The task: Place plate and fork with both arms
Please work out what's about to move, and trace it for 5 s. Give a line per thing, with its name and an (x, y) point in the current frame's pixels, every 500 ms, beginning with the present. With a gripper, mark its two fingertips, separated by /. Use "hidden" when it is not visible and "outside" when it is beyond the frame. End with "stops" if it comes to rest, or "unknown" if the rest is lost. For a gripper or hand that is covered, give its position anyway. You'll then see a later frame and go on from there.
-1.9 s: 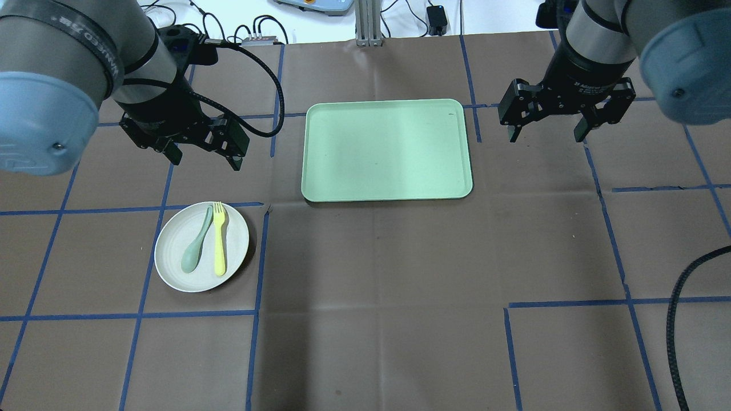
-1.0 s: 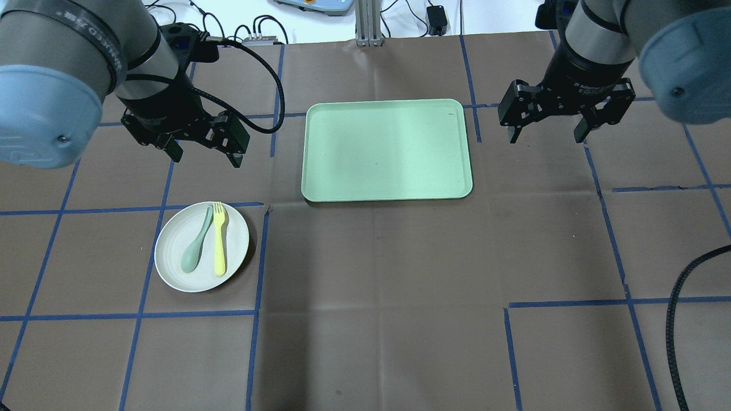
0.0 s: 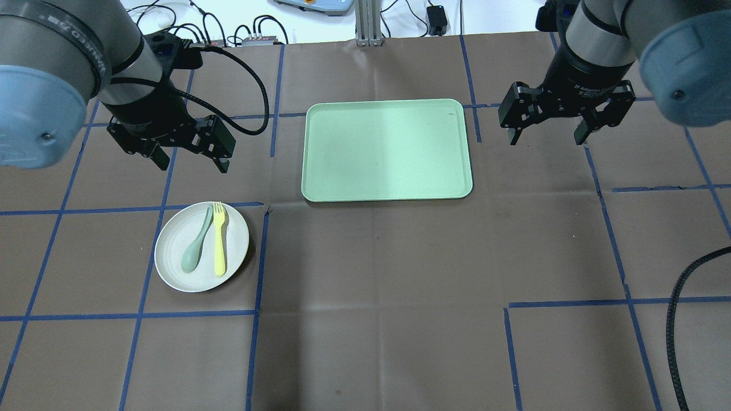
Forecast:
white round plate: (202, 247) (202, 247) (202, 247) (202, 247) (202, 247) (202, 247) (202, 247) (203, 245) (208, 236) (213, 224) (254, 182)
yellow fork: (219, 239) (219, 239) (219, 239) (219, 239) (219, 239) (219, 239) (219, 239) (220, 237) (222, 226) (226, 216) (265, 177)
pale green spoon: (196, 241) (196, 241) (196, 241) (196, 241) (196, 241) (196, 241) (196, 241) (197, 240) (204, 234) (215, 221) (254, 180)
robot's left gripper: (169, 165)/(224, 167) (146, 171)/(200, 170) (117, 207)/(163, 207) (117, 228)/(157, 228) (127, 241)/(164, 237) (137, 244)/(169, 238) (149, 245)/(170, 240) (160, 244)/(170, 241) (166, 240)/(168, 240) (170, 229)/(171, 229) (199, 191)/(200, 191)

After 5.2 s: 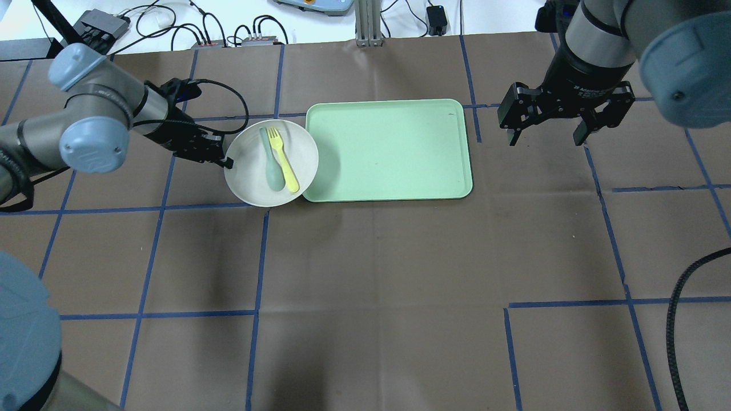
white round plate: (272, 163) (344, 139) (364, 141) (378, 146) stops
yellow fork: (283, 160) (352, 138) (372, 141) (387, 146) stops
pale green spoon: (272, 161) (340, 138) (360, 140) (374, 145) stops
robot's left gripper: (226, 165)/(228, 165) (301, 134)/(302, 134) (336, 136)/(337, 136) (336, 141)/(337, 141) (332, 142)/(340, 142) (300, 132)/(333, 131) (239, 131)/(286, 136) (183, 167)/(237, 173) (172, 176)/(228, 183) (159, 183)/(217, 192) (155, 187)/(213, 195)
robot's right gripper: (513, 140)/(573, 141) (513, 141)/(573, 141) (513, 141)/(573, 141) (513, 141)/(573, 141) (513, 141)/(573, 141) (513, 141)/(573, 141) (513, 141)/(573, 141) (513, 136)/(572, 135) (472, 111)/(528, 108) (392, 102)/(439, 99) (371, 123)/(414, 120)

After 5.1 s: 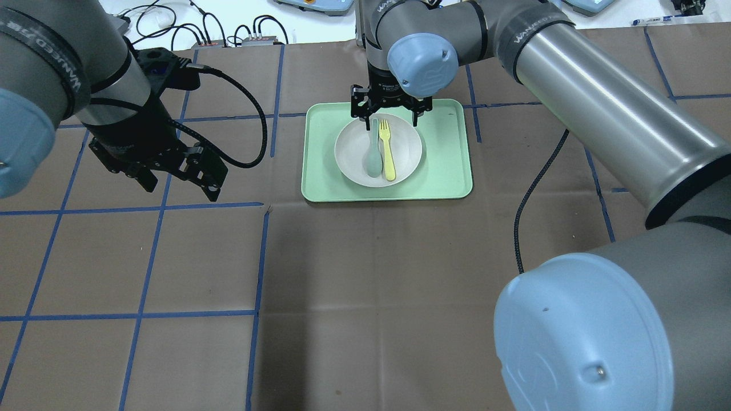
yellow fork: (386, 150) (386, 150) (386, 150) (386, 150) (386, 150) (386, 150) (387, 150) (388, 147) (388, 143) (395, 129) (421, 129)
robot's left gripper: (156, 187)/(213, 195) (161, 192)/(218, 200) (166, 192)/(223, 198) (171, 193)/(227, 198) (164, 190)/(220, 193) (157, 184)/(216, 181) (156, 178)/(216, 174) stops
robot's right gripper: (372, 126)/(414, 123) (375, 141)/(415, 138) (382, 150)/(406, 149) (387, 152)/(400, 151) (384, 152)/(399, 151) (384, 154)/(398, 153) (384, 155)/(398, 154) (387, 154)/(395, 154) (386, 148)/(393, 147) (390, 135)/(398, 134) (420, 134)/(428, 134)

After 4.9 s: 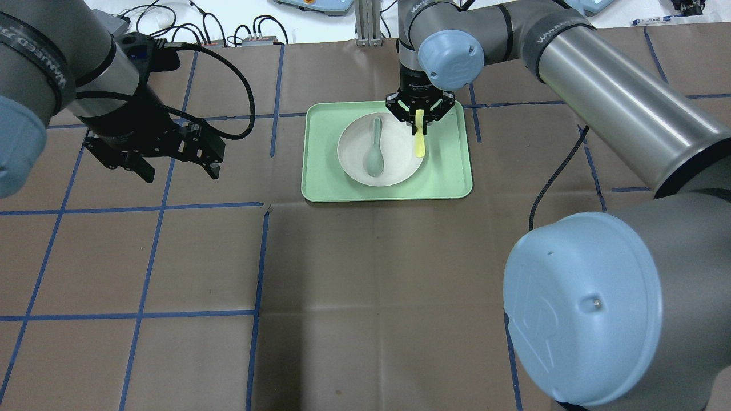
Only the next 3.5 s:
yellow fork: (419, 127) (434, 143) (443, 153) stops
robot's right gripper: (416, 132)/(424, 132) (441, 149)/(448, 149) (442, 157)/(450, 157) (437, 144)/(466, 145) (454, 132)/(500, 131) (507, 145)/(564, 143) (520, 158)/(582, 157) (511, 167)/(572, 164)

